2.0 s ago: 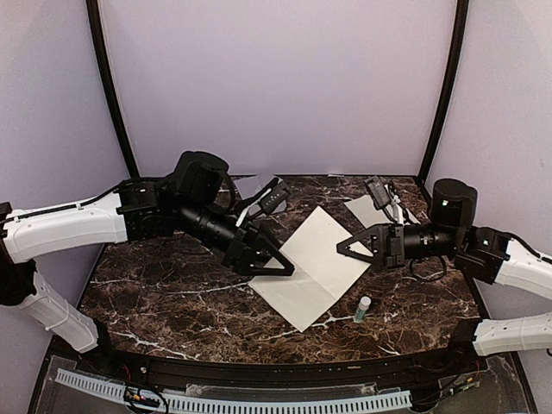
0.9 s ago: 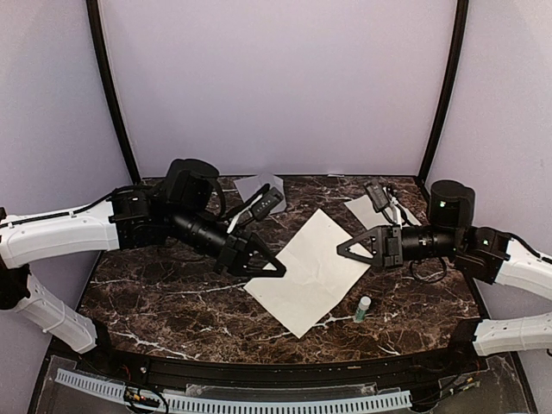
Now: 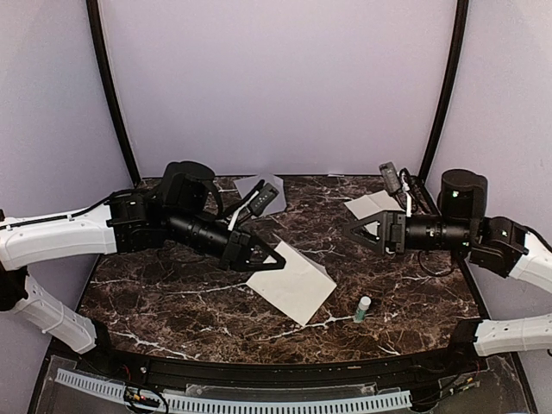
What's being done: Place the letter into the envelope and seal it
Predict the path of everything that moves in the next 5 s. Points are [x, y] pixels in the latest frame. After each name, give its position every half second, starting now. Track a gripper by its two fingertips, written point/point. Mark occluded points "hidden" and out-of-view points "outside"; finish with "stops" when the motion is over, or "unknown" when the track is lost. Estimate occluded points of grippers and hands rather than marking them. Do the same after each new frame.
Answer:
cream paper letter: [292, 283] [293, 288] [294, 289] [295, 286] [294, 285] [286, 294] [282, 298] [279, 300] [275, 296] [273, 294] [275, 287]
robot's left gripper: [283, 264]/[284, 265] [286, 267]/[286, 268] [285, 272]/[285, 272] [279, 268]/[279, 274] [257, 237]/[259, 252] [270, 253]/[267, 267] [273, 256]/[270, 264] [272, 259]/[270, 264] [263, 262]/[263, 263] [263, 264]/[263, 264] [254, 273]/[252, 277]
robot's right gripper: [343, 231]/[353, 228] [310, 279]/[316, 271] [304, 286]/[307, 281] [300, 288]/[300, 288] [303, 288]/[303, 288] [295, 296]/[295, 296] [290, 301]/[290, 301] [285, 300]/[285, 300] [281, 299]/[283, 292] [271, 283]/[272, 281] [275, 271]/[275, 271]

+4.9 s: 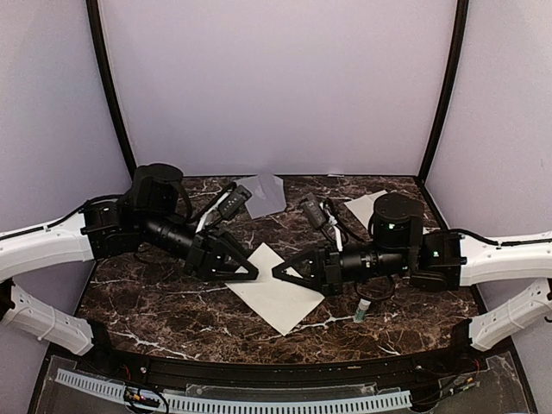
cream paper letter: [274, 288] [277, 285] [277, 251] [274, 232] [277, 226] [284, 229] [275, 260] [270, 286] [268, 294] [271, 280] [273, 265]
robot's left gripper: [259, 269]/[256, 275] [252, 271]/[252, 271] [249, 242]/[249, 242] [245, 226]/[245, 226] [229, 228]/[235, 229] [204, 227]/[220, 227] [228, 235]/[234, 241] [241, 252]/[248, 266] [253, 273]/[254, 282] [260, 281]/[260, 281] [264, 252]/[264, 252]
robot's right gripper: [273, 273]/[273, 273] [277, 270]/[278, 268] [296, 272]/[301, 265] [292, 253]/[293, 252] [289, 240]/[289, 240] [297, 243]/[297, 243] [293, 273]/[293, 273] [292, 298]/[292, 297] [289, 305]/[289, 305] [290, 305]/[290, 305] [302, 271]/[310, 263]

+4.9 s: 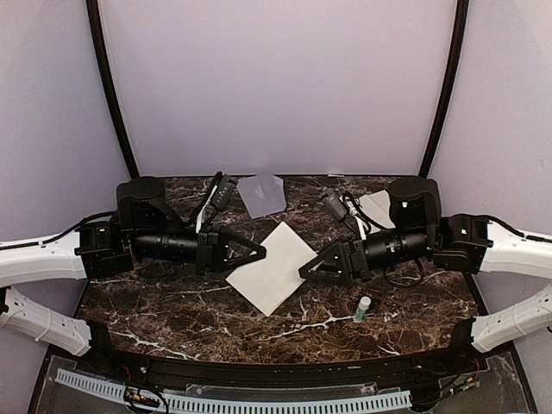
cream paper letter: [274, 268] [268, 245] [264, 235] [261, 225] [255, 219] [248, 213] [235, 204] [189, 185] [187, 196] [182, 195] [182, 197]
robot's left gripper: [265, 253]/[265, 253] [252, 227]/[252, 227] [247, 214]/[247, 214] [242, 218]/[244, 216] [240, 235]/[244, 236] [242, 245]/[242, 245] [224, 199]/[224, 198] [180, 188]/[180, 188] [178, 196]/[178, 196] [174, 196]/[174, 196] [174, 198]/[174, 198]
robot's right gripper: [301, 273]/[308, 265] [310, 245]/[319, 245] [277, 251]/[285, 254] [269, 235]/[269, 235] [266, 244]/[266, 244] [269, 252]/[269, 252] [264, 227]/[281, 224] [277, 219]/[296, 221] [282, 205]/[295, 208] [282, 206]/[292, 208] [280, 206]/[288, 208]

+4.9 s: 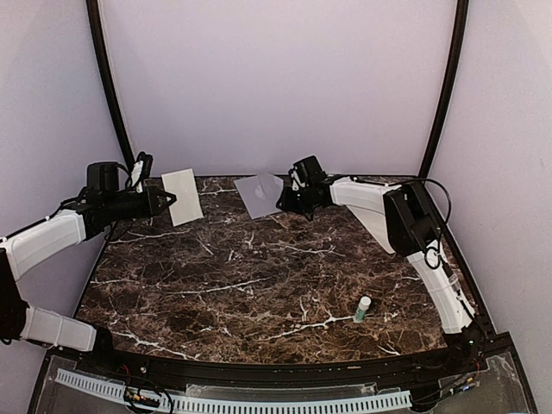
cream paper letter: [182, 198] [179, 197] [176, 195] [177, 194] [177, 194] [176, 195] [188, 200] [186, 199] [195, 201] [228, 241] [248, 245]
grey envelope: [261, 195] [260, 196] [260, 196] [261, 195] [266, 211] [268, 243] [275, 286] [278, 292] stops
robot's left gripper: [174, 198]/[174, 198] [171, 198]/[171, 198] [168, 196]/[168, 196] [168, 195]/[168, 195] [168, 195]/[169, 195] [168, 196]/[168, 196] [178, 201]/[179, 201] [178, 200]/[179, 200] [185, 203]/[185, 203] [214, 242]/[214, 242] [232, 246]/[232, 246]
robot's right gripper: [279, 205]/[287, 207] [283, 205]/[292, 208] [282, 202]/[289, 205] [284, 205]/[284, 205] [293, 213]/[293, 213] [293, 238]/[293, 238] [307, 297]/[307, 297] [297, 305]/[312, 311] [270, 285]/[302, 291] [258, 243]/[279, 244] [265, 246]/[271, 245]

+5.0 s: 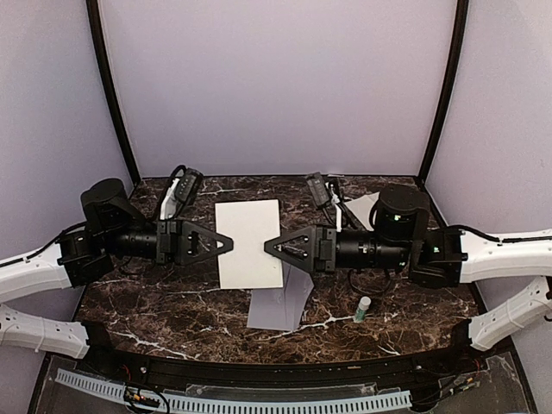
cream paper letter: [249, 245] [254, 244] [265, 246] [290, 263] [303, 278] [309, 289] [310, 293] [308, 295] [306, 297] [304, 298] [302, 299]
robot's left gripper: [232, 245]/[232, 245] [237, 245]/[237, 245] [239, 244]/[238, 245] [243, 266]/[256, 263] [242, 286]/[256, 282] [243, 295]/[256, 292] [245, 302]/[256, 299] [248, 302]/[257, 300] stops
robot's right gripper: [265, 247]/[271, 246] [266, 245]/[267, 245] [274, 245]/[274, 245] [307, 259]/[307, 259] [312, 277]/[312, 277] [317, 288]/[318, 288] [320, 291]/[320, 292] [320, 292]/[320, 292] [317, 296]/[318, 296] [315, 296]/[315, 296] [314, 299]/[314, 299]

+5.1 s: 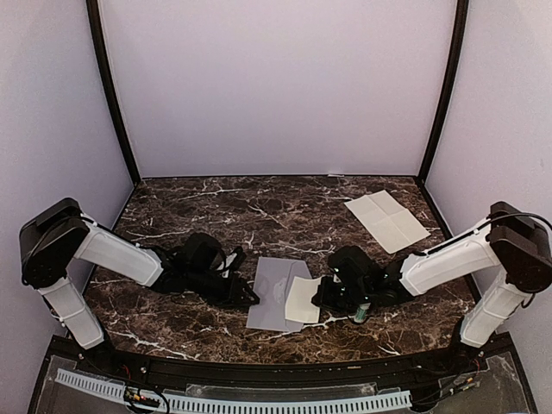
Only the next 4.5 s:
cream paper letter: [302, 299] [297, 298] [292, 297] [286, 296] [289, 298] [289, 298] [287, 298] [285, 298] [282, 298] [278, 299]
robot's left gripper: [251, 303]/[258, 301] [252, 303]/[259, 302] [253, 304]/[260, 302] [254, 303]/[261, 301] [249, 283]/[258, 281] [247, 289]/[257, 287] [248, 293]/[257, 292] [252, 294]/[258, 293] stops
robot's right gripper: [314, 299]/[314, 299] [308, 298]/[308, 298] [303, 295]/[303, 295] [293, 294]/[295, 294] [298, 285]/[312, 288] [301, 290]/[310, 291] [299, 293]/[307, 294] [296, 294]/[302, 295] [291, 293]/[296, 294] [286, 293]/[295, 294]

